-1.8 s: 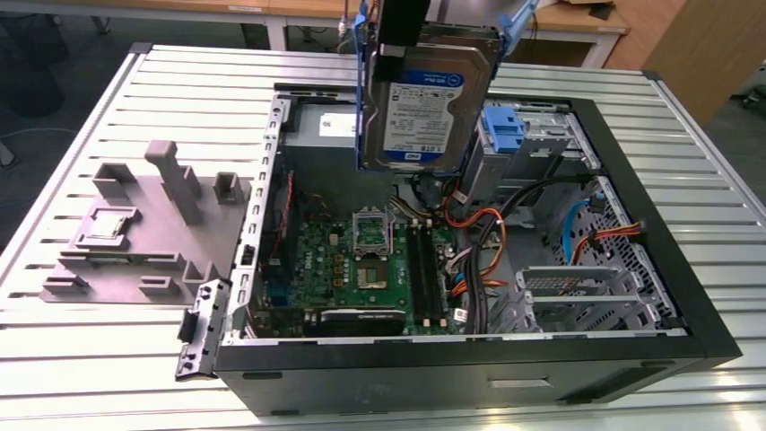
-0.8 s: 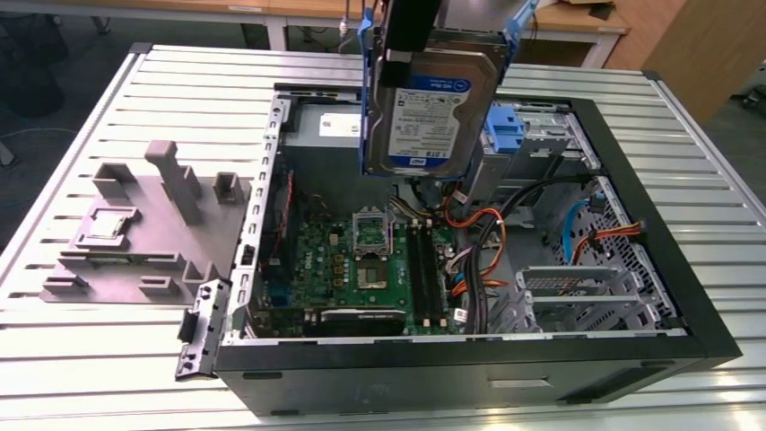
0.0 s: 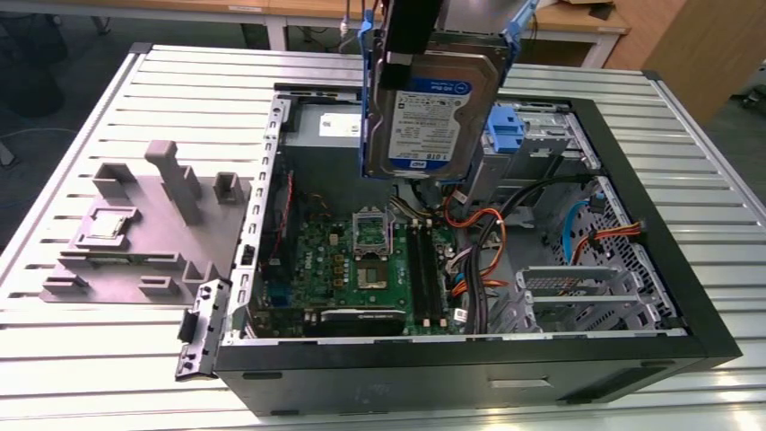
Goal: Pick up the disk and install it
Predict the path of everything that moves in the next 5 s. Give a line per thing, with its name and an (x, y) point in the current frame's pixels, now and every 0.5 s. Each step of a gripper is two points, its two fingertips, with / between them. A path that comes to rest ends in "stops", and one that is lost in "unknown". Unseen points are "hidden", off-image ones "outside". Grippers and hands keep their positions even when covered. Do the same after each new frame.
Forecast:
hard disk in blue caddy: (431, 108) (435, 108) (437, 110) (438, 114) (441, 121) (447, 128) (457, 134) (466, 139) (466, 139) (468, 140) (471, 142)
gripper: (394, 68)/(395, 87) (399, 68)/(400, 87) (401, 70)/(402, 89) (402, 75)/(403, 94) (403, 82)/(404, 102) (407, 91)/(409, 112) (418, 98)/(421, 119) (428, 100)/(431, 121) stops

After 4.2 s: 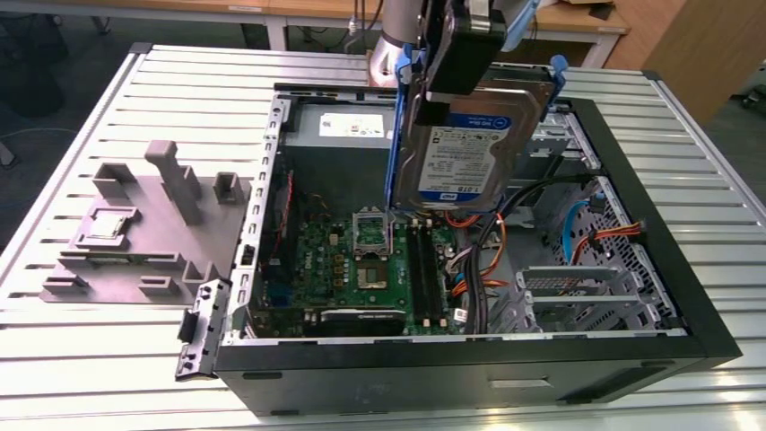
hard disk in blue caddy: (466, 139) (469, 141) (473, 142) (476, 144) (480, 146) (485, 149) (490, 151) (495, 154) (500, 156) (506, 160) (512, 164)
gripper: (428, 99)/(431, 121) (429, 97)/(432, 119) (430, 101)/(433, 123) (432, 105)/(435, 128) (441, 106)/(444, 129) (450, 107)/(454, 129) (455, 108)/(460, 131) (458, 113)/(462, 136) (460, 118)/(465, 142) (465, 123)/(470, 148) (475, 127)/(481, 151)

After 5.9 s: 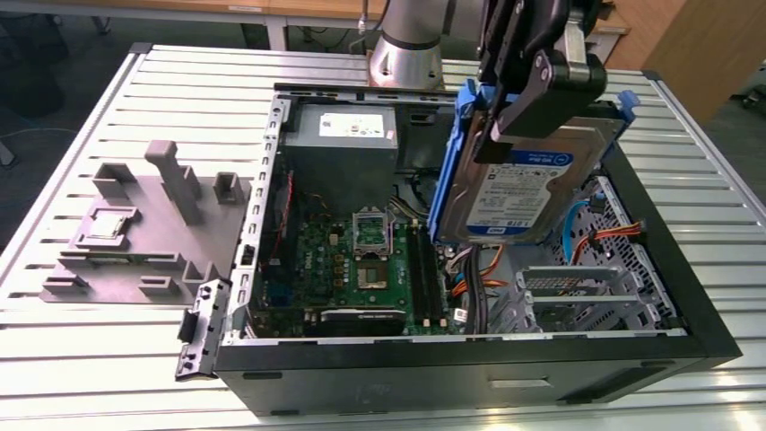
hard disk in blue caddy: (523, 170) (529, 173) (535, 177) (541, 181) (547, 186) (559, 189) (573, 191) (584, 193) (589, 194) (594, 195) (600, 196)
gripper: (483, 133)/(489, 157) (486, 136)/(493, 162) (493, 138)/(500, 164) (498, 142)/(506, 168) (506, 150)/(514, 176) (519, 153)/(528, 180) (533, 155)/(543, 182) (544, 157)/(555, 184) (552, 159)/(563, 185) (555, 159)/(566, 186) (559, 159)/(570, 186)

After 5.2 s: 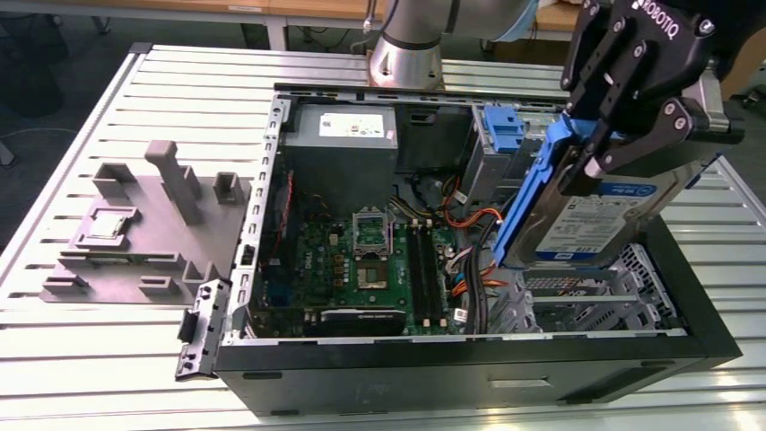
hard disk in blue caddy: (602, 196) (612, 199) (618, 202) (622, 205) (627, 207) (633, 210) (635, 214) (634, 218) (633, 223) (632, 227) (630, 230)
gripper: (564, 160)/(576, 187) (573, 162)/(585, 189) (579, 166)/(592, 192) (583, 169)/(596, 196) (588, 172)/(602, 199) (595, 175)/(609, 201) (600, 178)/(614, 205) (604, 186)/(618, 213) (602, 190)/(617, 217) (601, 193)/(615, 220) (600, 195)/(614, 222)

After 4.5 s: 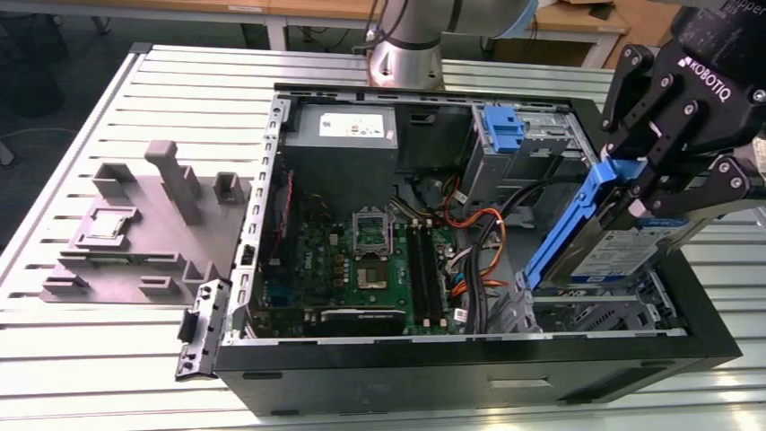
hard disk in blue caddy: (632, 227) (630, 230) (628, 232) (627, 234) (626, 234) (592, 269) (559, 304) stops
gripper: (601, 193)/(615, 220) (600, 195)/(614, 222) (598, 197)/(612, 224) (597, 199)/(611, 226) (597, 199)/(611, 227) (597, 199)/(611, 227) (596, 196)/(613, 230) (592, 201)/(609, 236) (590, 217)/(598, 234) (589, 231)/(590, 232) (587, 237)/(587, 237)

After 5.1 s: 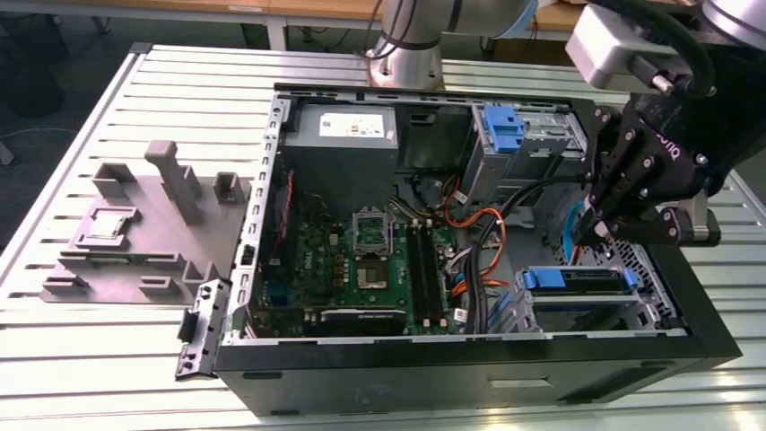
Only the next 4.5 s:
gripper: (586, 238)/(586, 238) (588, 241)/(588, 241) (589, 244)/(589, 244) (584, 249)/(584, 249) (582, 251)/(583, 252) (582, 252)/(582, 252) (582, 252)/(582, 252) (584, 252)/(584, 252) (586, 253)/(586, 253) (600, 253)/(600, 253)

